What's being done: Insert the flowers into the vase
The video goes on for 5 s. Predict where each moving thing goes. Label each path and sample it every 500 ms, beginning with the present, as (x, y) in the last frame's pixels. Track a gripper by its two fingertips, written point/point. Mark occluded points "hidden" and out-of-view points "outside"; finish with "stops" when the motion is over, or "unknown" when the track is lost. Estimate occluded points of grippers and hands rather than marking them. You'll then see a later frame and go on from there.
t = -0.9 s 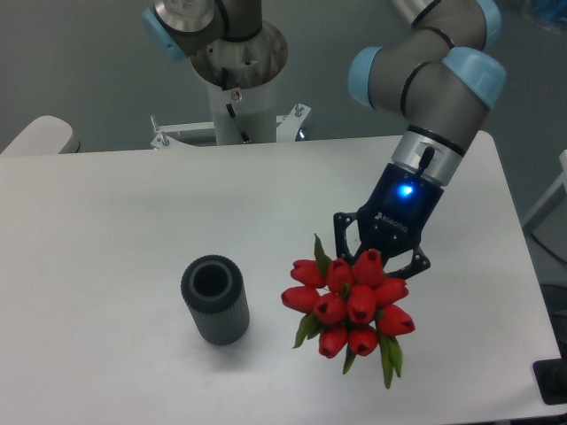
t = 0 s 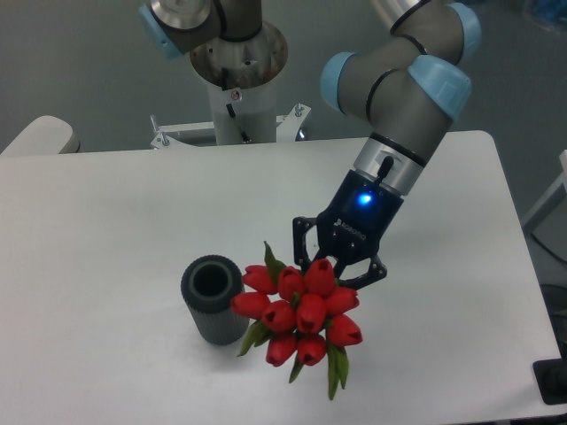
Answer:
red tulip bouquet: (299, 313) (280, 311) (267, 283) (247, 255) (225, 232) (202, 226) (179, 219) (177, 224) (182, 233) (199, 251) (204, 264)
gripper: (310, 310)/(297, 301) (295, 310)/(281, 301) (275, 295)/(262, 284) (257, 280)/(243, 267) (232, 269)/(219, 256) (197, 259)/(187, 246) (188, 257)/(178, 244) (188, 256)/(179, 244) (195, 268)/(187, 256) (210, 281)/(202, 269) (228, 291)/(204, 258)

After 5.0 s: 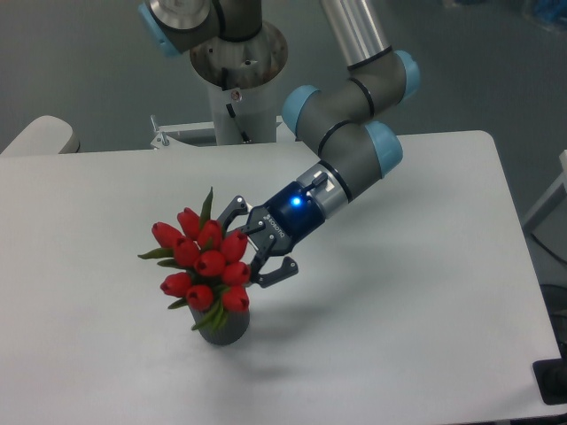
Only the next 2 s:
red tulip bouquet: (204, 264) (203, 277) (205, 275) (196, 277) (196, 278)
gripper: (228, 291)/(204, 258) (247, 294)/(211, 248) (270, 291)/(231, 247) (314, 269)/(270, 232) (385, 265)/(335, 238)

